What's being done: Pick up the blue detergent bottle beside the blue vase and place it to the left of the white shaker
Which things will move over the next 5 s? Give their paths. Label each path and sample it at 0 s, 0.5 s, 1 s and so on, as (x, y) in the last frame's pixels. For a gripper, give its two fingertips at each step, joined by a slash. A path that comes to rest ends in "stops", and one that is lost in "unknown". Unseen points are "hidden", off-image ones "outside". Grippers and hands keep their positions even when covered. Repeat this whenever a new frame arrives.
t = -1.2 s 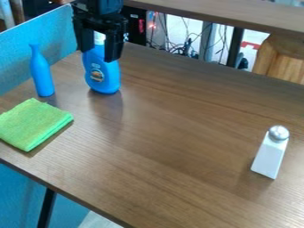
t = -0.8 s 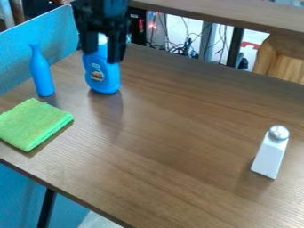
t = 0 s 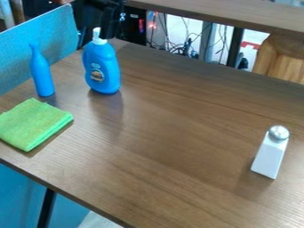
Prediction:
blue detergent bottle with white cap: (102, 65) (102, 65) (102, 65) (102, 65) (103, 65) (115, 67) (171, 74) (199, 102) (191, 108) (191, 115) (192, 117)
black robot gripper: (85, 27)/(107, 37) (77, 26)/(97, 36) (82, 31)/(100, 40) (85, 36)/(100, 44) (87, 39)/(100, 45) (100, 41)/(110, 47) (156, 46)/(166, 52) (187, 71)/(198, 79) (180, 79)/(192, 87) (182, 85)/(192, 93) (173, 71)/(189, 83)

